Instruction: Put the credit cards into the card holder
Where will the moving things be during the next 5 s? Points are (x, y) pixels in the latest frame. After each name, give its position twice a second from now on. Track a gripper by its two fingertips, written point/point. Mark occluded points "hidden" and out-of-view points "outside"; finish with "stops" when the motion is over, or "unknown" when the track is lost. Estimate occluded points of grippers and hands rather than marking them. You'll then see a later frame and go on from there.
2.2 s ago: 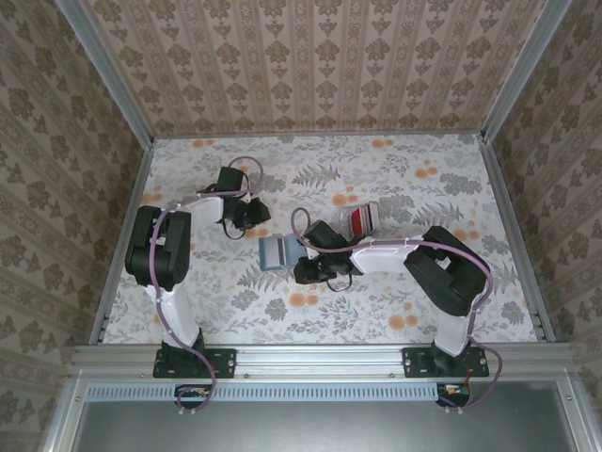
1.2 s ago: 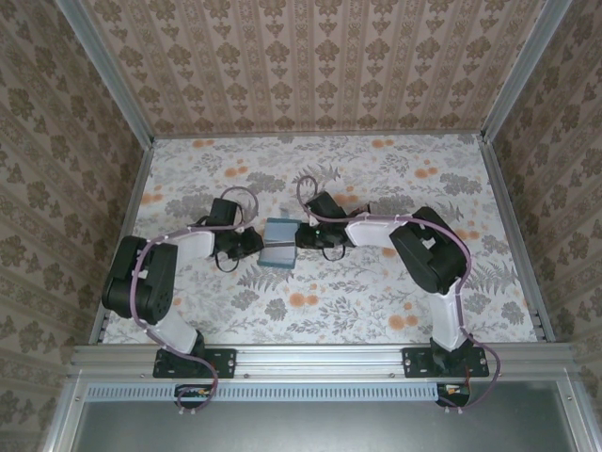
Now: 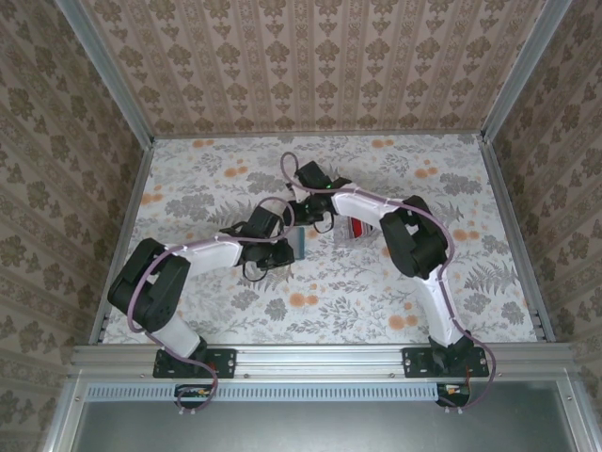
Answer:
robot's left gripper: (287, 260)/(291, 259) (290, 231)/(294, 230) (296, 211)/(299, 211) (309, 212)/(313, 212) (321, 214)/(325, 213) (327, 220)/(332, 219) (333, 224)/(339, 223) stops
robot's right gripper: (287, 222)/(291, 221) (314, 187)/(319, 187) (335, 202)/(341, 202) (351, 208)/(359, 207) (367, 200)/(377, 202) (374, 206)/(385, 209) (364, 210)/(374, 214) (360, 213)/(371, 216) (359, 210)/(370, 212) (362, 209)/(370, 211) (372, 210)/(373, 210)

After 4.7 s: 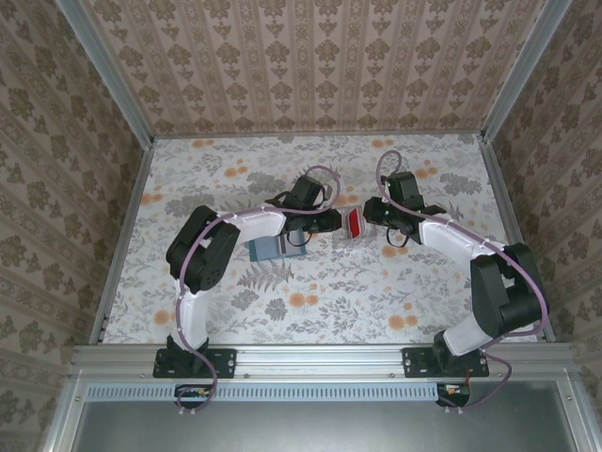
white credit card with black stripe: (364, 218) (366, 214) (361, 212) (331, 224) (302, 236) (289, 241) stops
robot's left gripper: (333, 225)/(339, 224) (331, 222)/(337, 221) (287, 218)/(293, 217) (254, 246)/(260, 244) (245, 255)/(251, 253) (247, 254)/(250, 253) (249, 253)/(252, 252) (251, 252)/(254, 251) stops
robot's right gripper: (366, 210)/(370, 210) (376, 204)/(378, 204) (362, 200)/(364, 200) (308, 230)/(310, 230) (288, 234)/(289, 235) (286, 234)/(287, 234) (285, 233)/(287, 233) (286, 231)/(287, 232) (285, 228)/(287, 228) stops

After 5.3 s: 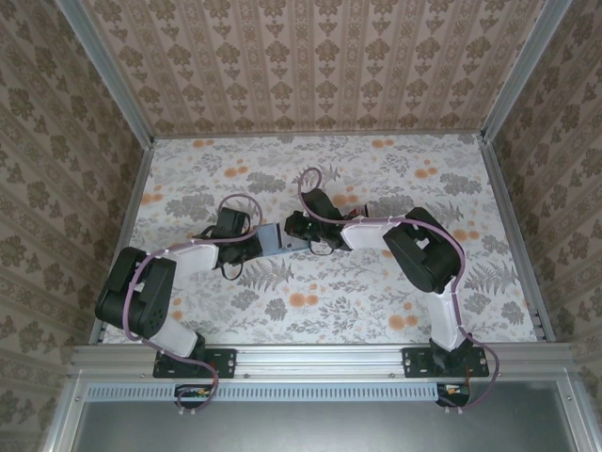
robot's left gripper: (255, 250)/(258, 249) (256, 249)/(258, 248) (256, 249)/(259, 248) (257, 249)/(259, 248) (257, 248)/(260, 247) (257, 248)/(260, 247) (258, 248)/(260, 247) (257, 249)/(259, 248) (244, 237)/(252, 233) (251, 231)/(260, 228) (258, 238)/(258, 238)
robot's right gripper: (286, 227)/(287, 227) (289, 230)/(290, 230) (287, 231)/(288, 232) (281, 232)/(282, 232) (284, 238)/(293, 238) (288, 237)/(292, 236) (283, 238)/(286, 238) (280, 238)/(283, 238) (281, 234)/(285, 234) (282, 238)/(287, 237) (276, 244)/(287, 241)

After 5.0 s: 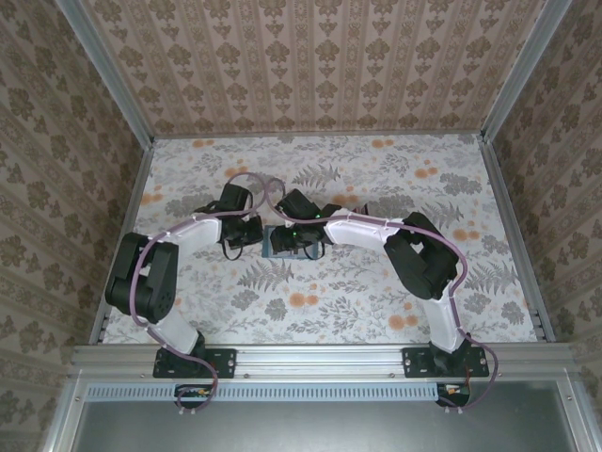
white credit card with black stripe: hidden hidden hidden hidden (300, 241) (300, 241) (299, 241) (298, 241) (294, 243) (288, 246) (283, 247)
robot's left gripper: (258, 238)/(258, 238) (258, 229)/(258, 229) (258, 231)/(258, 231) (258, 231)/(258, 231) (257, 230)/(257, 230) (256, 230)/(257, 230) (257, 230)/(257, 230) (257, 230)/(257, 230) (256, 228)/(256, 228) (259, 227)/(259, 227) (261, 224)/(261, 223)
robot's right gripper: (276, 244)/(287, 241) (272, 245)/(287, 242) (269, 245)/(287, 242) (275, 242)/(285, 241) (285, 241)/(287, 241) (287, 239)/(293, 239) (277, 239)/(286, 239) (277, 240)/(281, 240) (281, 240)/(286, 240) (270, 237)/(281, 239) (263, 238)/(277, 241)

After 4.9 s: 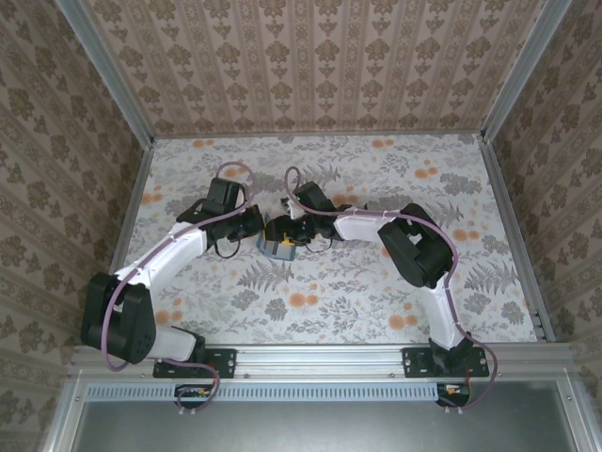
blue card holder: (278, 239) (277, 238) (276, 237) (275, 237) (274, 238) (272, 239) (269, 241) (262, 245) stops
robot's left gripper: (261, 224)/(261, 224) (262, 224)/(262, 224) (261, 226)/(261, 226) (251, 225)/(251, 225) (253, 226)/(253, 226) (257, 231)/(257, 231) (237, 246)/(237, 246) (220, 265)/(225, 262) (206, 233)/(216, 228) (242, 239)/(248, 236) (249, 241)/(254, 239)
robot's right gripper: (264, 238)/(278, 241) (266, 239)/(277, 241) (277, 238)/(288, 241) (279, 227)/(291, 228) (273, 243)/(279, 244) (272, 242)/(278, 243) (272, 243)/(278, 243) (272, 244)/(278, 245) (272, 245)/(279, 245) (272, 241)/(279, 241) (286, 233)/(294, 233)

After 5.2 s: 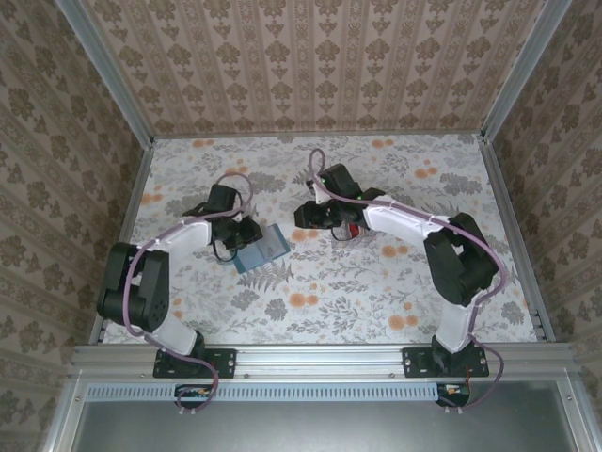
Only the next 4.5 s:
robot's left gripper: (255, 239)/(259, 237) (272, 236)/(274, 235) (286, 222)/(292, 221) (312, 224)/(318, 223) (322, 222)/(332, 220) (327, 228)/(336, 226) stops
robot's right gripper: (295, 222)/(303, 222) (319, 219)/(328, 219) (360, 211)/(373, 215) (362, 218)/(376, 222) (357, 218)/(371, 221) (356, 216)/(369, 219) (358, 217)/(368, 219) (359, 216)/(370, 218) (358, 216)/(370, 219) (351, 215)/(363, 217)

